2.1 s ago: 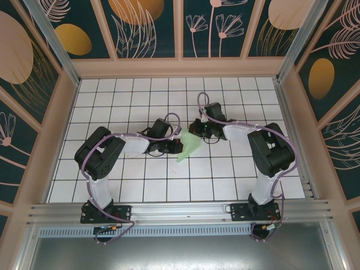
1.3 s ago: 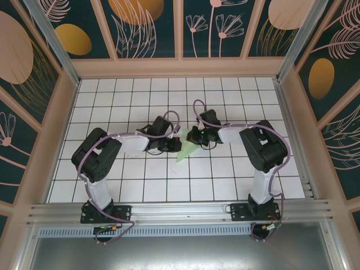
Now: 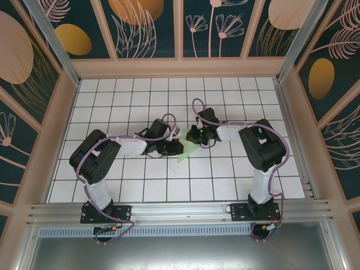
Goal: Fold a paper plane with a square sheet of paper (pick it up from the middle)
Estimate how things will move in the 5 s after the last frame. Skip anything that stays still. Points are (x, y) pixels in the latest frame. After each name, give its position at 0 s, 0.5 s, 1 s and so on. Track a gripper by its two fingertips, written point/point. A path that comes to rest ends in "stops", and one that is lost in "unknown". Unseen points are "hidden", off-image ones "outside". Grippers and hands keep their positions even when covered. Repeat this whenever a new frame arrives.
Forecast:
robot's left gripper: (183, 152)/(184, 152) (182, 155)/(183, 154) (182, 155)/(183, 155) (181, 158)/(181, 158) (177, 159)/(177, 159) (182, 156)/(183, 156) (180, 157)/(180, 157) (180, 159)/(180, 159) (180, 159)/(180, 159) (180, 159)/(180, 159) (181, 156)/(181, 156)
robot's right gripper: (187, 139)/(188, 139) (187, 139)/(188, 139) (187, 139)/(188, 140) (187, 139)/(188, 140) (187, 139)/(188, 140) (187, 139)/(188, 139) (187, 139)/(187, 139) (187, 139)/(187, 139) (183, 140)/(183, 141) (181, 150)/(182, 150) (181, 150)/(182, 151)

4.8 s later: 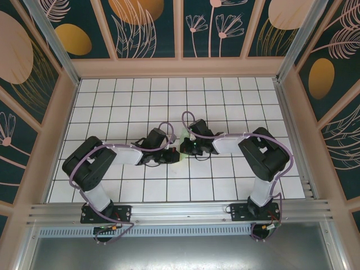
robot's right gripper: (181, 151)/(182, 151) (181, 150)/(182, 150) (184, 148)/(184, 148) (192, 140)/(192, 140) (181, 145)/(181, 145) (186, 142)/(186, 143) (194, 135)/(194, 135) (201, 127)/(201, 127) (194, 131)/(194, 131) (190, 133)/(190, 133) (198, 124)/(199, 124)

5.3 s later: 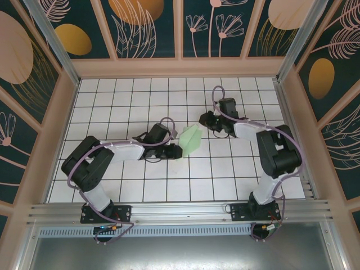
light green folded paper: (189, 141) (188, 141) (188, 139) (187, 133) (184, 125) (178, 118) (174, 119) (157, 119) (152, 126) (153, 131) (152, 130)
robot's left gripper: (177, 155)/(182, 155) (162, 135)/(177, 133) (154, 137)/(170, 134) (151, 137)/(166, 133) (161, 136)/(171, 129) (169, 132)/(173, 123) (171, 126)/(171, 124) (158, 127)/(159, 127) (142, 135)/(144, 135) (155, 135)/(168, 134) (133, 138)/(148, 131)
robot's right gripper: (200, 121)/(202, 122) (191, 135)/(197, 140) (186, 139)/(190, 141) (183, 137)/(184, 138) (186, 119)/(186, 120) (176, 113)/(176, 114) (173, 117)/(173, 118) (187, 112)/(192, 116) (196, 118)/(203, 122) (193, 124)/(200, 128) (156, 135)/(158, 136)

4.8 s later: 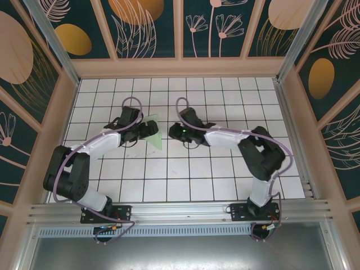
light green folded paper: (152, 130) (152, 130) (165, 138) (168, 139) stops
robot's left gripper: (140, 134)/(155, 129) (129, 140)/(144, 131) (133, 139)/(147, 130) (140, 141)/(153, 131) (147, 142)/(156, 133) (157, 147)/(163, 139) (160, 147)/(165, 141) (164, 145)/(166, 141) (166, 142)/(166, 142) stops
robot's right gripper: (171, 133)/(174, 134) (154, 137)/(156, 138) (171, 145)/(173, 144) (171, 140)/(174, 140) (175, 140)/(178, 141) (176, 140)/(178, 141) (177, 140)/(179, 141) (177, 141)/(179, 142) (175, 139)/(182, 140) (173, 145)/(179, 141) (173, 148)/(179, 143)

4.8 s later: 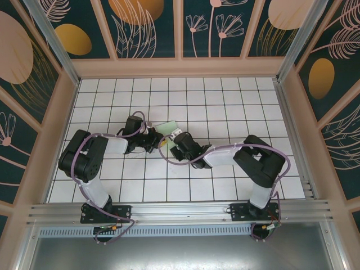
robot's left gripper: (166, 141)/(167, 141) (166, 141)/(167, 141) (166, 141)/(166, 141) (163, 140)/(166, 135) (151, 135)/(156, 127) (154, 139)/(158, 134) (161, 140)/(164, 136) (163, 142)/(165, 139) stops
robot's right gripper: (174, 148)/(181, 144) (171, 149)/(179, 142) (172, 146)/(178, 141) (175, 143)/(176, 142) (174, 142)/(175, 142) (171, 143)/(171, 143) (170, 147)/(170, 147) stops

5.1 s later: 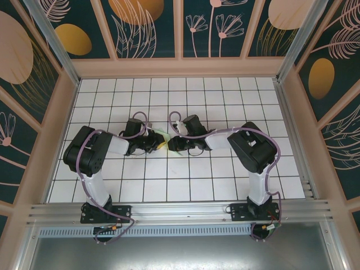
robot's right gripper: (168, 147)/(170, 146) (170, 148)/(171, 148) (171, 148)/(171, 148) (171, 148)/(171, 148) (171, 148)/(171, 148) (173, 150)/(175, 150) (174, 151)/(175, 151) (174, 148)/(177, 148) (169, 145)/(170, 145) (169, 145)/(170, 146) (172, 147)/(173, 147)

